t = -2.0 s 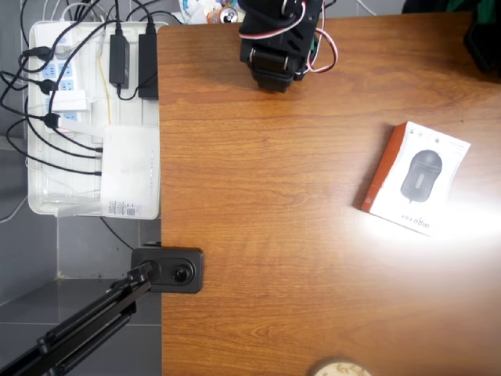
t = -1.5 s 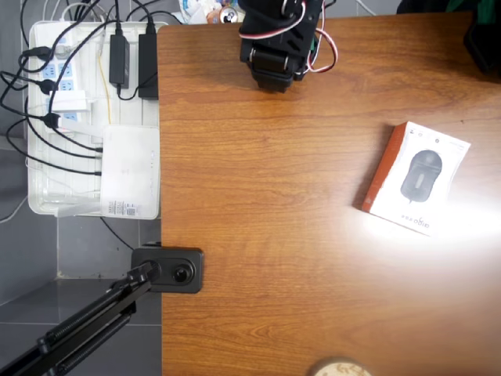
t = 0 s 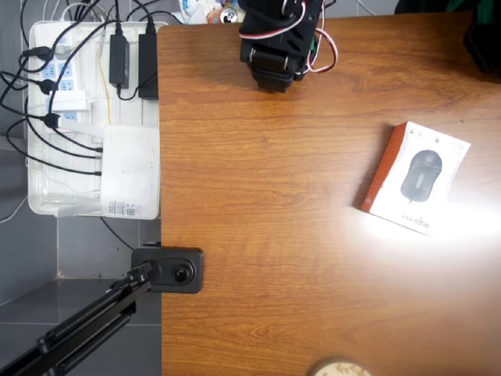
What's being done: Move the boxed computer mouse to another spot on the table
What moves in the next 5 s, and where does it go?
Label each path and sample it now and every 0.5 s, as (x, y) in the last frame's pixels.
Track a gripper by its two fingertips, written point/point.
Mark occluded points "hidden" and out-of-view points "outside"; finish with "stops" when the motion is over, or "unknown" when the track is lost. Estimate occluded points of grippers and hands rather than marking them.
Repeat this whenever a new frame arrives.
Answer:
boxed computer mouse: (416, 178) (416, 178) (416, 178) (416, 178) (416, 178) (416, 178) (416, 178) (416, 178) (416, 178) (416, 178) (432, 200)
black robot gripper: outside outside outside outside (260, 85)/(268, 89) (386, 204)/(452, 196) (408, 172)/(490, 180) (392, 145)/(470, 166) (379, 138)/(458, 163) (378, 145)/(452, 167) (404, 160)/(474, 194)

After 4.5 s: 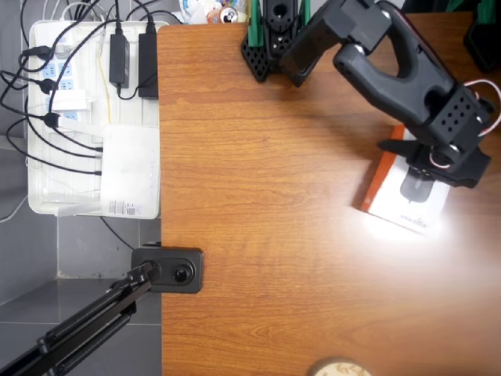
boxed computer mouse: (416, 178) (432, 200) (345, 205) (278, 195) (268, 184) (259, 173) stops
black robot gripper: (378, 145)/(452, 167) (404, 160)/(474, 194) (344, 162)/(393, 214) (288, 156)/(321, 221) (274, 149)/(300, 223) (260, 142)/(279, 226) (245, 301)/(253, 308) (272, 41)/(282, 42) outside outside outside

